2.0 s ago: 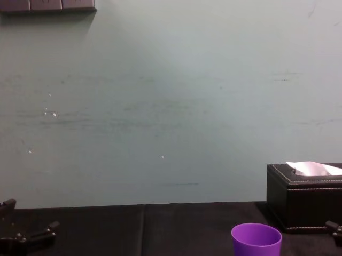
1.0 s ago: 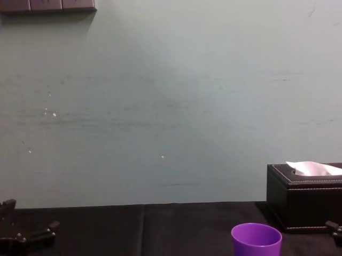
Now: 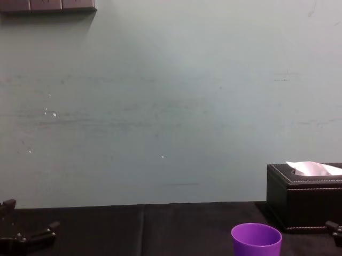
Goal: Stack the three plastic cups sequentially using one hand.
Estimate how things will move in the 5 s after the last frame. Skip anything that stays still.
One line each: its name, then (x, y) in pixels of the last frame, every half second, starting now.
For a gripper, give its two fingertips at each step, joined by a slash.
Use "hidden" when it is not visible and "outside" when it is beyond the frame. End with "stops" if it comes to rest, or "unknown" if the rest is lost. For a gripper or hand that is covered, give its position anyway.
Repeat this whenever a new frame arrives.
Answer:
right gripper: (328, 224)/(341, 205) (329, 224)/(341, 205) (336, 222)/(341, 204) outside outside outside outside outside outside outside outside

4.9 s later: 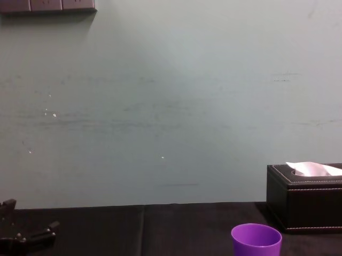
lime green plastic cup: hidden (339, 242) (319, 195) (273, 186) (259, 199) (256, 215) (256, 215) (256, 236) (256, 249) stops
right gripper: outside (336, 248)/(341, 229) (309, 190)/(336, 175) (259, 182)/(285, 167) (245, 196)/(270, 180) (243, 215)/(269, 196) (243, 215)/(269, 196) (242, 217)/(270, 194) (248, 220)/(277, 194) (273, 236)/(301, 205) (306, 250)/(339, 223)

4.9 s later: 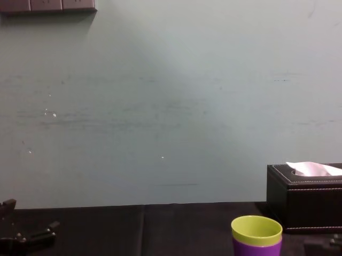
blue plastic cup: hidden hidden hidden hidden hidden hidden (254, 255) (258, 241) (265, 216) (271, 192) (265, 194)
right gripper: (306, 250)/(339, 223) outside outside outside outside outside (240, 255)/(267, 255) (244, 240)/(270, 236) (250, 214)/(276, 203) (255, 188)/(282, 170) (250, 190)/(276, 171)

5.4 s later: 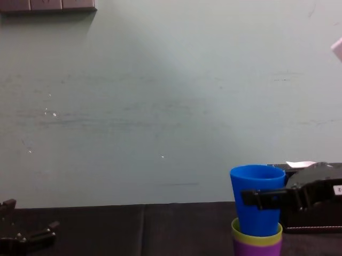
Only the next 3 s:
blue plastic cup: (258, 201) (257, 209) (257, 228) (258, 242) stops
right gripper: (243, 197)/(269, 179) (242, 207)/(268, 188) (240, 207)/(269, 186) (256, 197)/(287, 174) outside outside outside

